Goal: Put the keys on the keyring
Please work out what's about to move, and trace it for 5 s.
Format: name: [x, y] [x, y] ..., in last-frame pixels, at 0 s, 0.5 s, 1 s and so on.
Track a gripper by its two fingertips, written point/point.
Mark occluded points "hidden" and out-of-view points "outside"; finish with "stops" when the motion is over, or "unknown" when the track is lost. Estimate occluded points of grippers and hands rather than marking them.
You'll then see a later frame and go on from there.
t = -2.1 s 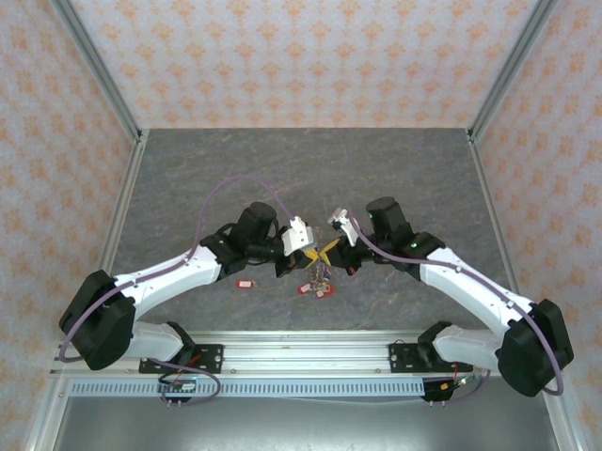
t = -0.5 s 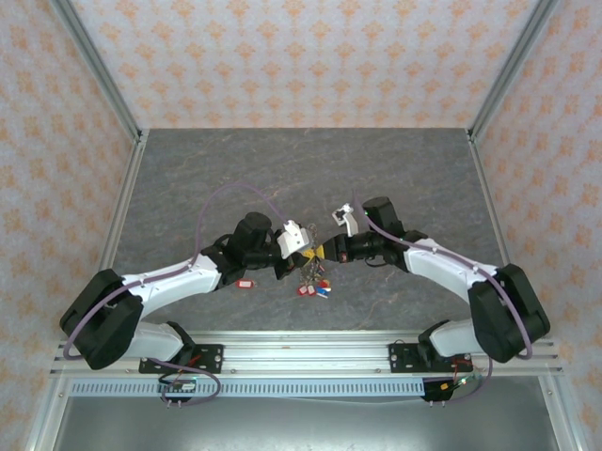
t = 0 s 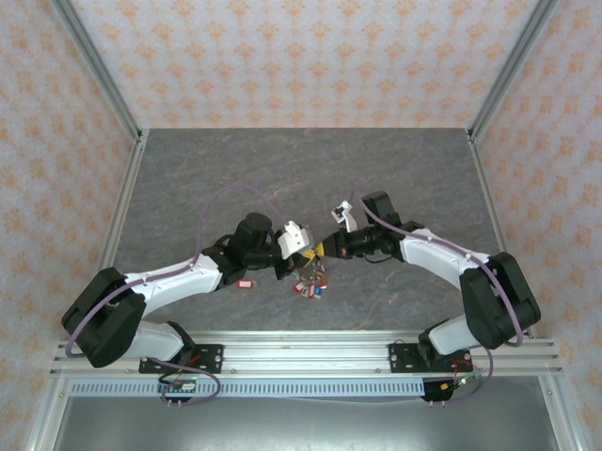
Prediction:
metal keyring disc with tagged keys: [312, 259] [315, 259] [313, 258] [314, 267] [315, 277] stops
robot's left gripper: [314, 255]/[314, 255] [315, 252]/[315, 252] [317, 253]/[317, 253] [332, 272]/[332, 272] [335, 272]/[336, 281] [282, 215]/[301, 233] [255, 238]/[286, 241] [269, 265]/[299, 262] [278, 271]/[305, 267] [288, 271]/[301, 269] [295, 269]/[301, 268]
robot's right gripper: [319, 251]/[319, 251] [329, 242]/[329, 242] [356, 231]/[364, 231] [371, 232]/[381, 233] [364, 241]/[377, 242] [347, 251]/[359, 253] [338, 256]/[350, 259] [336, 264]/[349, 269] [336, 265]/[346, 269] [335, 267]/[343, 270] [337, 267]/[341, 270]

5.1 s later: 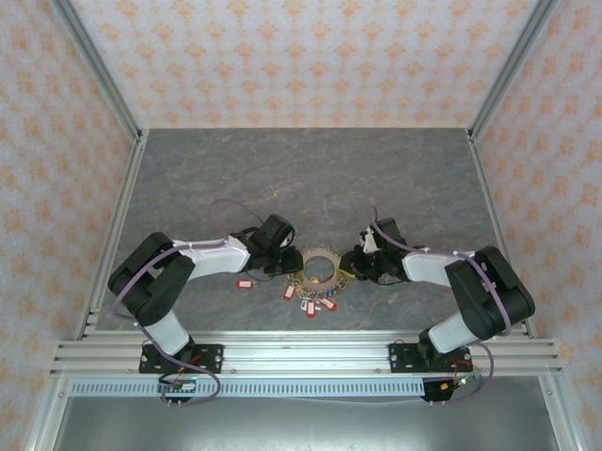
metal keyring disc with tagged keys: [318, 274] [319, 254] [319, 235] [320, 220] [320, 214] [318, 210] [318, 208] [317, 207] [318, 198] [320, 193] [324, 192]
robot's left gripper: [296, 268]/[301, 267] [288, 259]/[306, 255] [279, 241]/[297, 231] [292, 232]/[302, 222] [301, 226]/[309, 217] [305, 217]/[310, 212] [305, 212]/[309, 208] [307, 207]/[308, 207] [302, 197]/[303, 196] [310, 191]/[311, 190] [313, 189]/[313, 189]
robot's right gripper: [338, 267]/[341, 269] [338, 251]/[338, 252] [343, 228]/[343, 228] [343, 221]/[344, 221] [343, 215]/[343, 215] [342, 214]/[342, 214] [341, 213]/[341, 213] [341, 212]/[342, 213] [361, 211]/[368, 213] [340, 237]/[343, 234] [343, 230]/[347, 227]

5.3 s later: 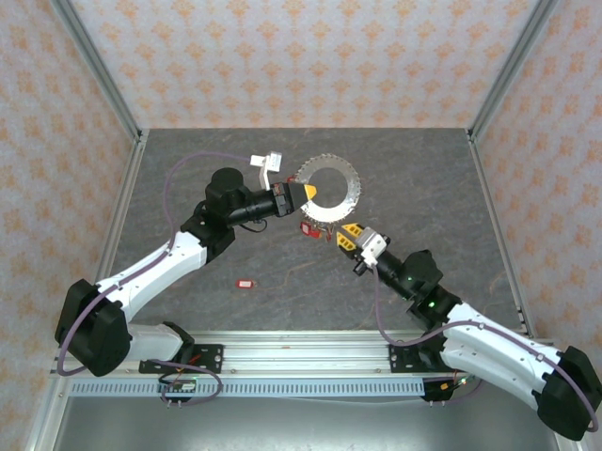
robot's right gripper: [339, 232]/[343, 227] [341, 229]/[347, 223] [338, 228]/[344, 222] [337, 231]/[342, 225] [334, 232]/[340, 226] [337, 225]/[343, 219] [336, 219]/[339, 216] stops

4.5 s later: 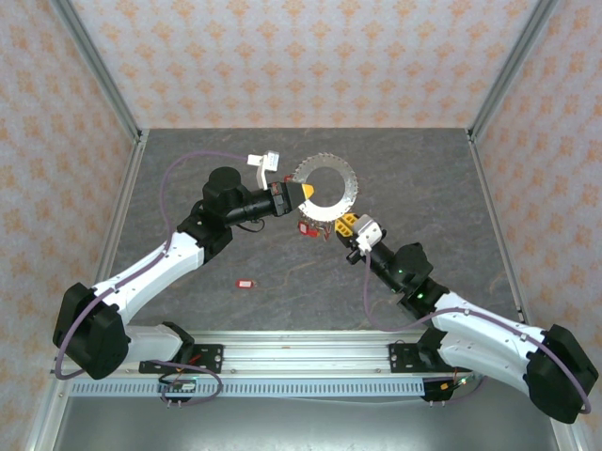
metal keyring disc with tagged keys: [325, 191] [323, 189] [320, 191] [319, 207] [319, 229] [319, 248] [318, 253] [316, 257] stops
robot's left gripper: [311, 189]/[312, 189] [310, 187]/[310, 187] [309, 187]/[310, 186] [307, 205]/[312, 203] [309, 235]/[316, 230] [299, 254]/[314, 246] [281, 221]/[299, 222] [286, 233]/[296, 248] [309, 256]/[312, 267] [312, 251]/[315, 261] [309, 246]/[312, 256]
robot's right gripper: [337, 219]/[340, 216] [340, 216]/[340, 216] [339, 213]/[339, 213] [339, 217]/[339, 217] [342, 238]/[342, 238] [343, 243]/[343, 243] [331, 245]/[331, 245] [323, 249]/[323, 249] [319, 252]/[319, 252] stops

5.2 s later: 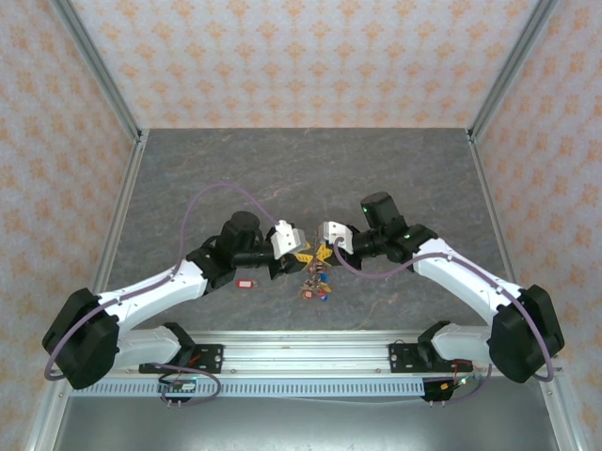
metal keyring disc with tagged keys: [316, 261] [317, 261] [317, 261] [318, 261] [318, 261] [319, 261] [316, 257] [298, 233] [280, 198] [280, 200] [280, 203]
robot's left gripper: [310, 247]/[312, 257] [315, 250]/[316, 257] [316, 255]/[316, 255] [316, 257]/[316, 257] [316, 255]/[316, 258] [319, 255]/[319, 257] [318, 256]/[318, 256] [297, 223]/[297, 223] [279, 192]/[279, 192] stops
robot's right gripper: [319, 256]/[319, 256] [318, 256]/[318, 256] [319, 257]/[319, 256] [320, 257]/[320, 255] [321, 256]/[321, 256] [323, 255]/[323, 255] [322, 255]/[323, 249] [313, 267]/[314, 260] [279, 295]/[280, 285] [257, 287]/[258, 277] [257, 288]/[256, 281]

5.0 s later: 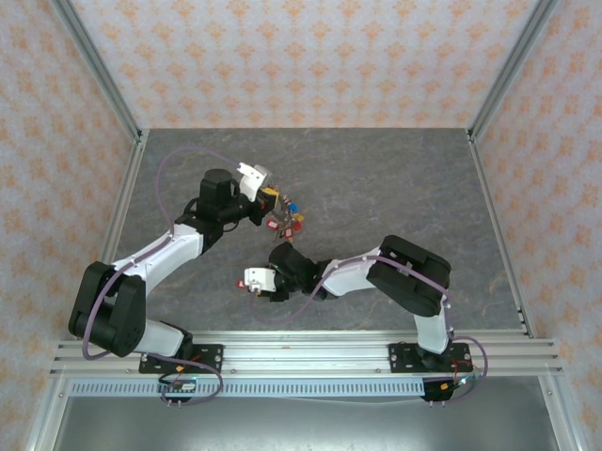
metal keyring disc with tagged keys: [280, 203] [280, 204] [280, 204] [280, 204] [286, 215] [291, 225] [303, 264] [303, 270] stops
key with red tag: [246, 284] [246, 284] [246, 284] [248, 284] [299, 273] [349, 262] hidden hidden hidden hidden hidden
robot's left gripper: [277, 194]/[277, 194] [278, 196]/[278, 196] [278, 197]/[278, 197] [278, 197]/[278, 197] [277, 193]/[277, 193] [287, 214]/[287, 214] [301, 254]/[301, 254] [303, 264]/[303, 264] stops
robot's right gripper: [257, 288]/[256, 281] [256, 287]/[256, 283] [256, 287]/[256, 282] [259, 282]/[259, 281] [294, 264]/[294, 264] [359, 257]/[359, 257] [361, 254]/[362, 255] [364, 255]/[368, 256] stops

